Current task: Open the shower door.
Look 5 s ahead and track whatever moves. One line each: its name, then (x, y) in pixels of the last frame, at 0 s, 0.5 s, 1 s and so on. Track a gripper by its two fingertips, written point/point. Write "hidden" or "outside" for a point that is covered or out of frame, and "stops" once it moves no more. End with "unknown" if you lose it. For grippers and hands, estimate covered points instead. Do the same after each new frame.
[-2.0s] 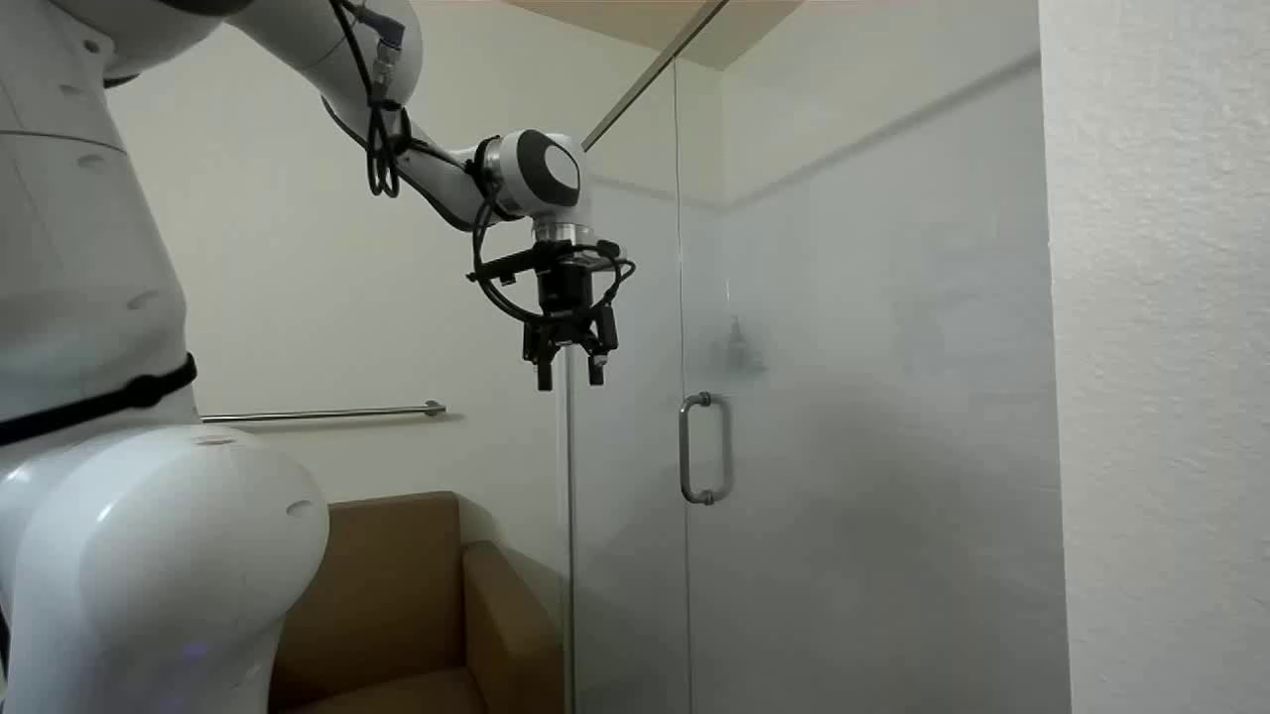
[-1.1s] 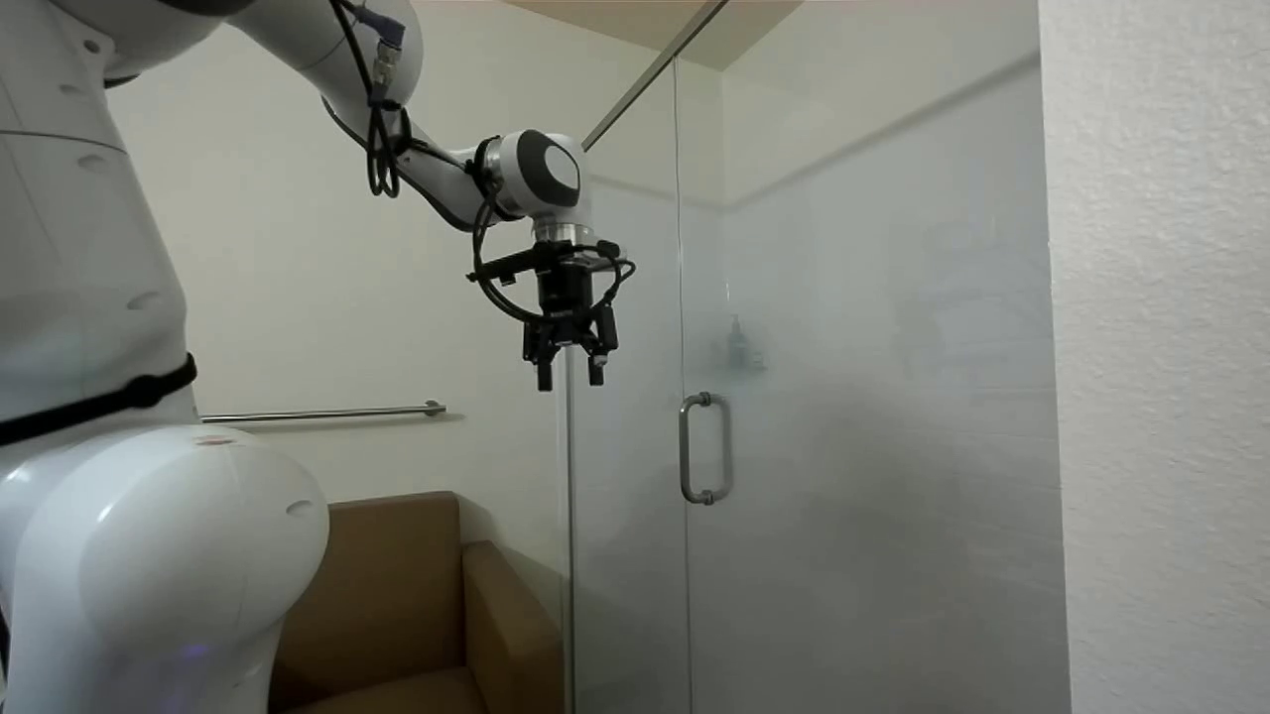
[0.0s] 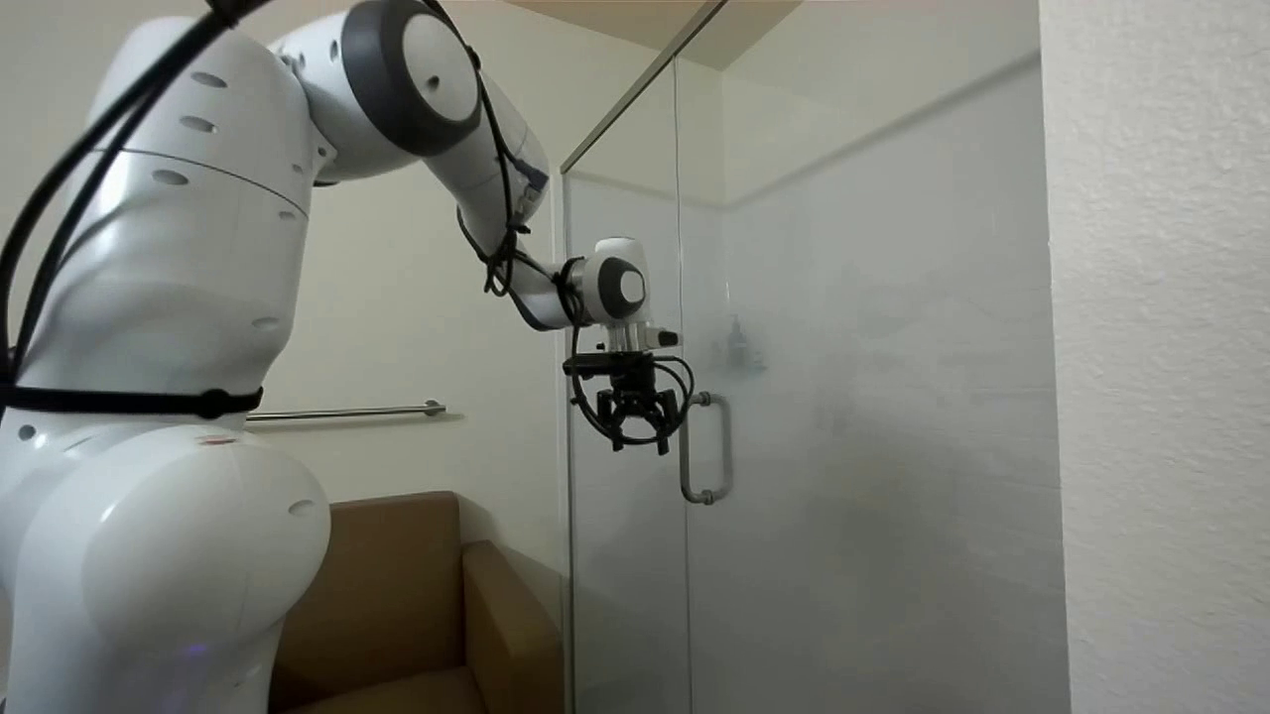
gripper: (661, 455)/(620, 452) (670, 458)/(630, 454) (685, 447)/(645, 445) (695, 446)/(654, 446) (706, 445)/(667, 441) (695, 434)/(656, 425) (683, 431)/(646, 414) (681, 431)/(647, 410) (677, 432)/(644, 409) stops

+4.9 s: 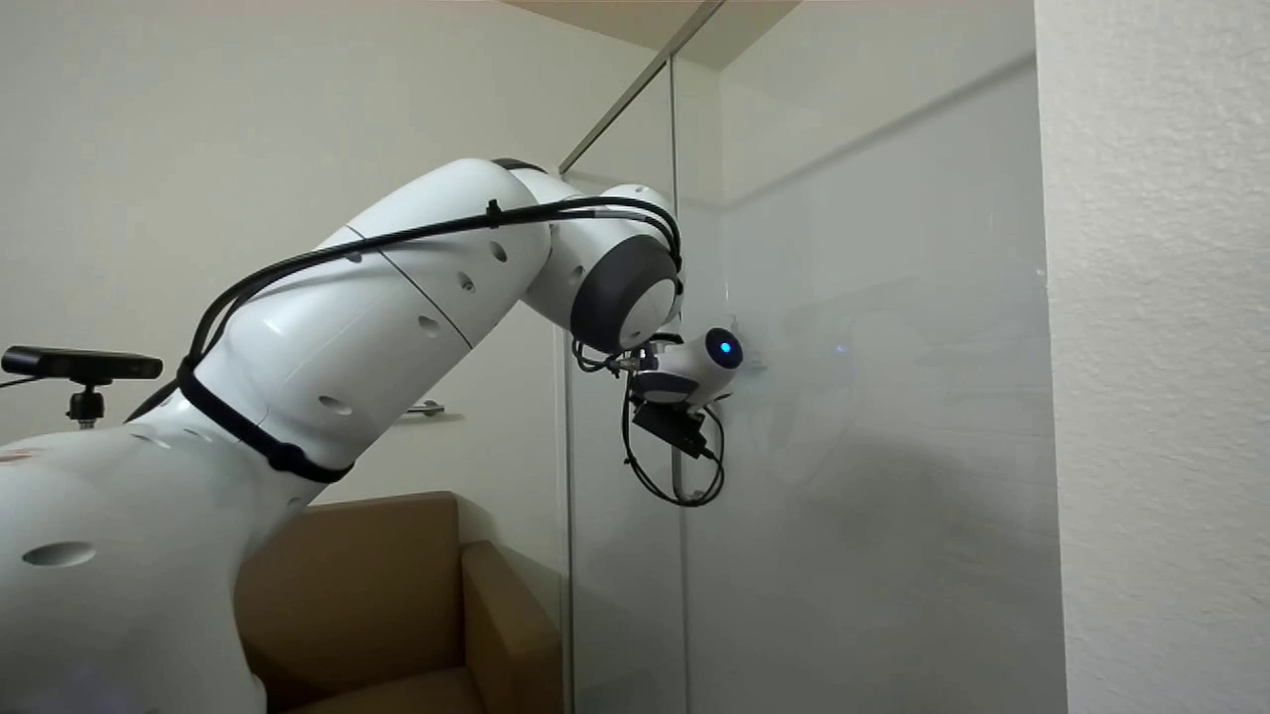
glass shower door with metal handle: (863, 357) (852, 357) (839, 357) (834, 357) (829, 357) (826, 357) (818, 357) (808, 357) (798, 357) (789, 357) (780, 357)
gripper: (672, 432)/(637, 412) (652, 435)/(616, 414) (630, 439)/(592, 418) (612, 443)/(571, 424) (612, 444)/(570, 426) (610, 445)/(568, 427) (594, 446)/(551, 425) (570, 451)/(525, 428) (555, 453)/(509, 429) (539, 456)/(493, 428) (522, 460)/(474, 428)

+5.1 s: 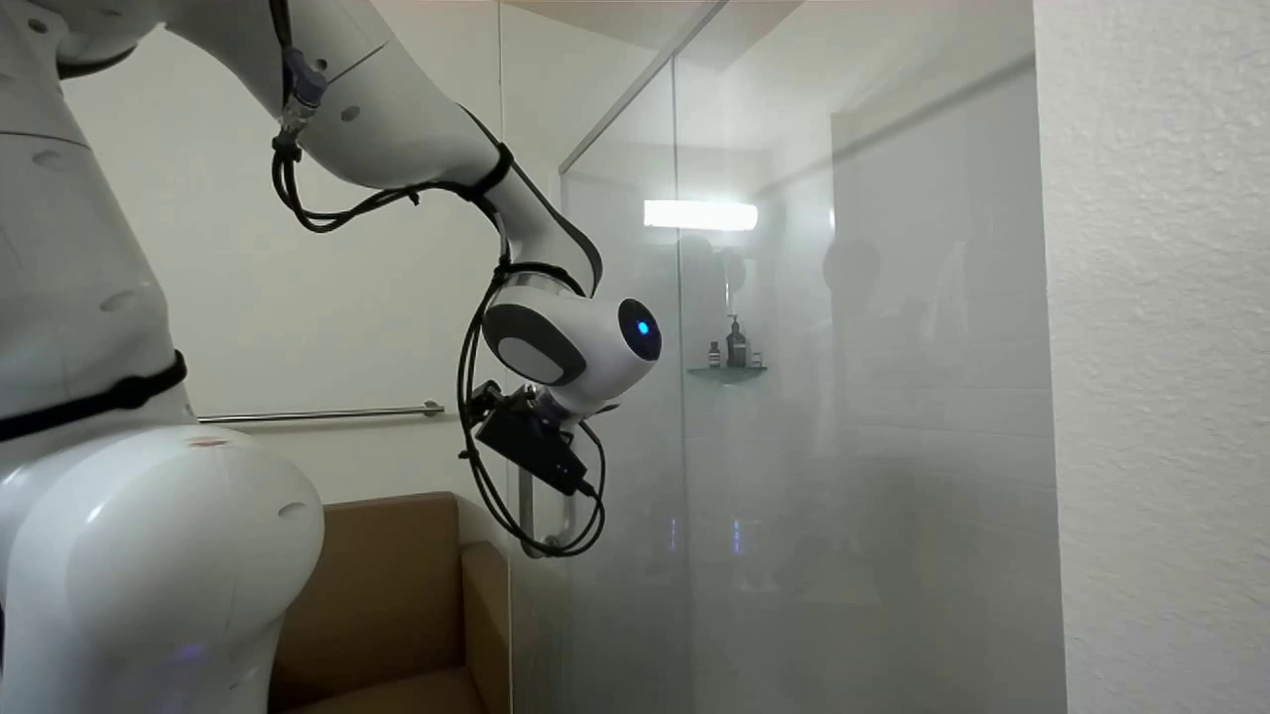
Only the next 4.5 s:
glass shower door with metal handle: (778, 357) (775, 357) (765, 357) (752, 357) (738, 357) stops
gripper: (517, 461)/(469, 429) (514, 462)/(465, 429) (508, 463)/(459, 429) (484, 468)/(432, 427) (477, 465)/(424, 418) (500, 463)/(441, 420) (526, 477)/(457, 443) (582, 454)/(507, 439) (583, 454)/(504, 456) (575, 449)/(494, 461)

